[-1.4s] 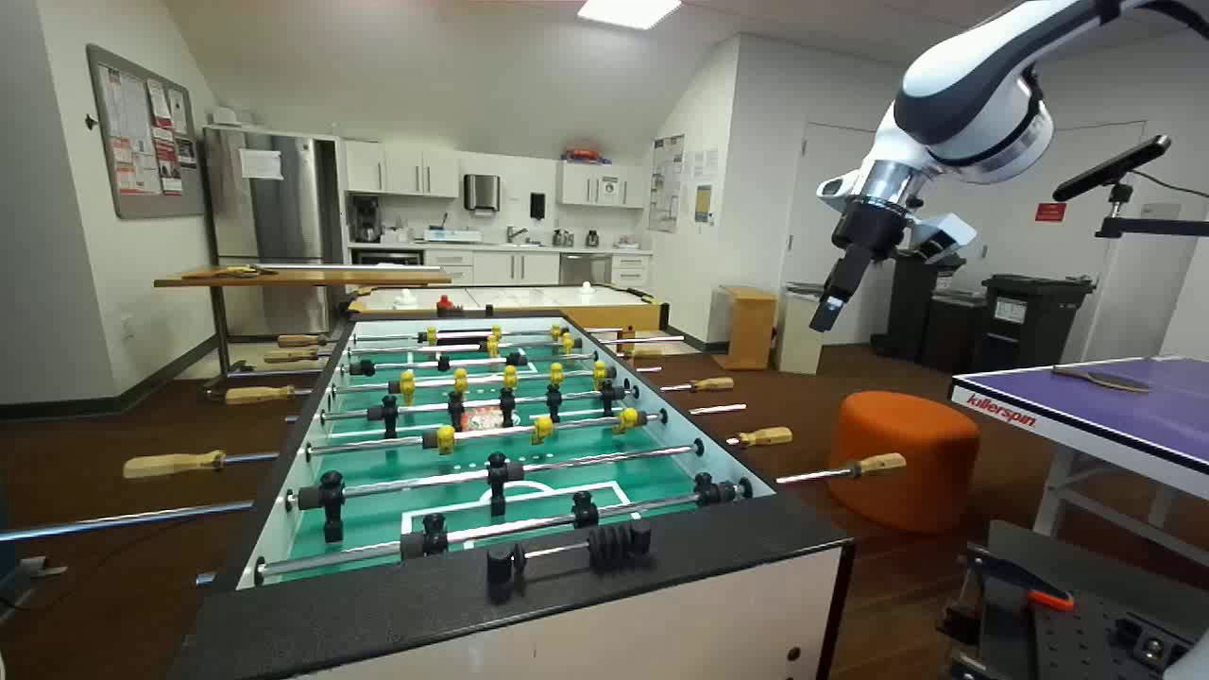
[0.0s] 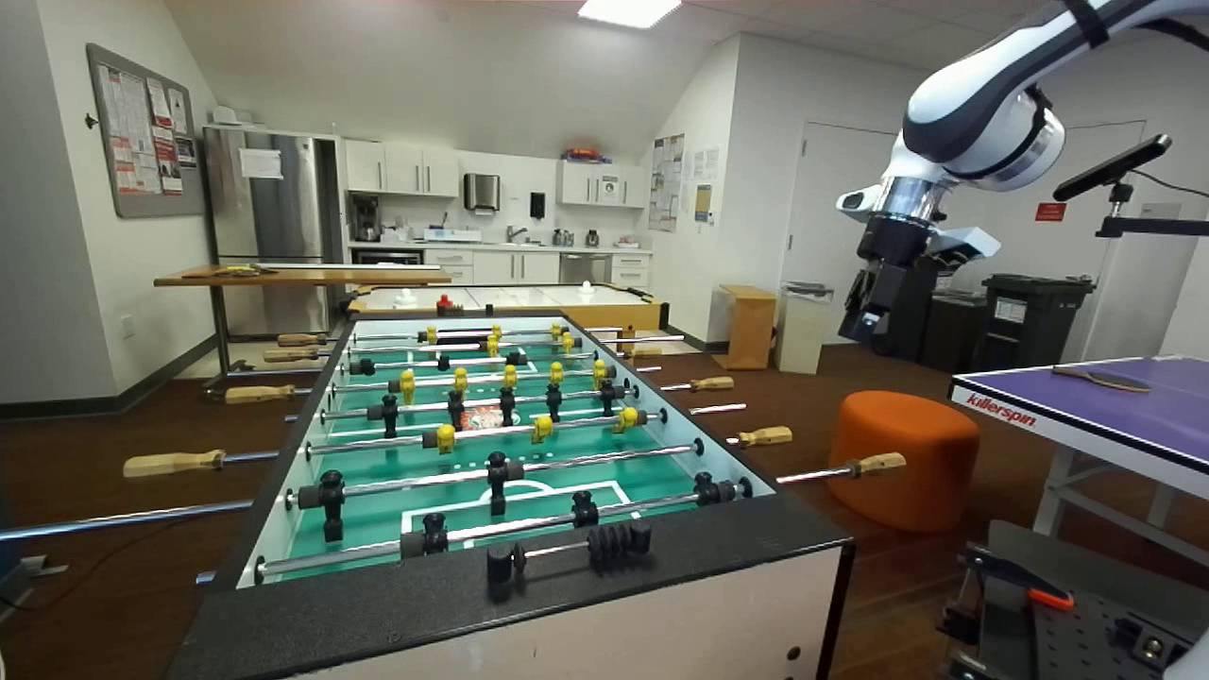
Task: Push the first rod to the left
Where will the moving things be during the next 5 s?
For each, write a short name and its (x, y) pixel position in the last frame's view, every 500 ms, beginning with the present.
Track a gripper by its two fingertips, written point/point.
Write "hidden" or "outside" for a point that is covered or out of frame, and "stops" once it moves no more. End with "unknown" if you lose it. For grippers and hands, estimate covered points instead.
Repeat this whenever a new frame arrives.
gripper: (843, 337)/(856, 341) (887, 352)/(913, 365) (901, 365)/(925, 384) (899, 368)/(921, 387) (883, 384)/(916, 408) (901, 420)/(944, 442) (896, 430)/(939, 452) (886, 438)/(930, 460) (876, 449)/(921, 471) (874, 454)/(918, 475) (877, 463)/(908, 478)

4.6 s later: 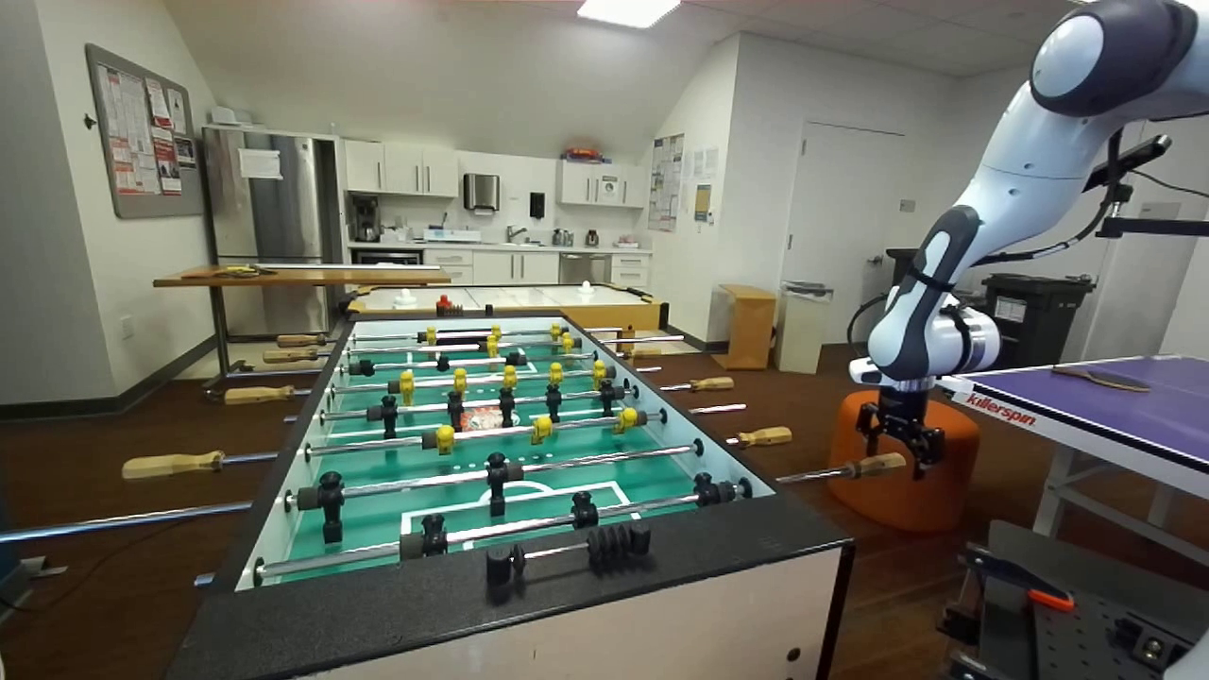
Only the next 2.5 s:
foosball rod with black players and wooden handle: (561, 519) (561, 519) (556, 520) (518, 526) (468, 535) (440, 540)
gripper: (874, 455)/(917, 476) (877, 463)/(903, 476) (877, 463)/(896, 473) (858, 466)/(877, 476) (817, 473)/(835, 484) (812, 472)/(832, 483)

